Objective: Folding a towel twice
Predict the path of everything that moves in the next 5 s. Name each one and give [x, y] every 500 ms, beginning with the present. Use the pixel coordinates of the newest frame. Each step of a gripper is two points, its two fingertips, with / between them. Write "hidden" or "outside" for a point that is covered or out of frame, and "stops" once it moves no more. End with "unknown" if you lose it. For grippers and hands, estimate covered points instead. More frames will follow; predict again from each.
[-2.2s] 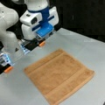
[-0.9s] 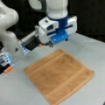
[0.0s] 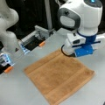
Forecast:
gripper: [75, 56]/[90, 54] [77, 62]/[92, 61] [81, 66]/[95, 66] [86, 69]/[100, 69] [87, 71]/[101, 71] [86, 70]/[100, 70] [84, 72]/[98, 73] [83, 73]/[97, 74] [83, 73]/[96, 74] [85, 74]/[94, 74] [89, 74]/[90, 74]

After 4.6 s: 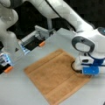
brown towel: [58, 75] [58, 75] [58, 75] [58, 75] [56, 73] [53, 71] [51, 70] [50, 69] [49, 67] [48, 65] [48, 64]
gripper: [86, 74]/[94, 74] [89, 74]/[90, 74] [89, 71]/[89, 71] [88, 69]/[88, 69] [79, 61]/[80, 61] [69, 54]/[69, 54] [63, 52]/[63, 52] [57, 50]/[58, 50] [54, 47]/[54, 47] [53, 44]/[53, 44] [52, 43]/[53, 43]

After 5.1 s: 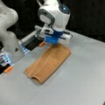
gripper: [52, 43]/[53, 43] [52, 45]/[53, 45] [50, 44]/[56, 46] [47, 40]/[58, 42] [49, 38]/[60, 39] [57, 40]/[69, 39] [63, 44]/[75, 42] [67, 46]/[78, 45] [66, 48]/[77, 47] [66, 50]/[76, 48] [66, 52]/[76, 51]

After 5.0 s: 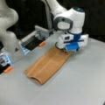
brown towel: [48, 65] [48, 65] [48, 65] [48, 65] [48, 65] [48, 64] [48, 64] [46, 65] [45, 67] [43, 70] [42, 70]
gripper: [66, 52]/[76, 51] [65, 53]/[75, 51] [63, 53]/[74, 52] [63, 53]/[74, 52] [67, 53]/[71, 53] [68, 52]/[69, 52] [65, 47]/[66, 47] [63, 50]/[64, 49] [54, 50]/[55, 49] [44, 57]/[44, 57] [41, 63]/[41, 63]

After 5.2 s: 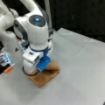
brown towel: [42, 71] [42, 71] [42, 71] [41, 72] stops
gripper: [40, 66]/[41, 66] [39, 72]/[40, 72] [39, 78]/[39, 77] [37, 85]/[37, 84] [37, 85]/[37, 84] [37, 85]/[37, 84] [37, 85]/[37, 84] [37, 85]/[37, 84] [37, 85]/[37, 84] [34, 87]/[36, 85] [29, 92]/[38, 82]

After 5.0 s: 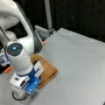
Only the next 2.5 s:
gripper: [29, 92]/[38, 82] [23, 89]/[33, 78] [22, 80]/[28, 73] [27, 67]/[27, 66] [32, 62]/[32, 62] [32, 60]/[38, 55]

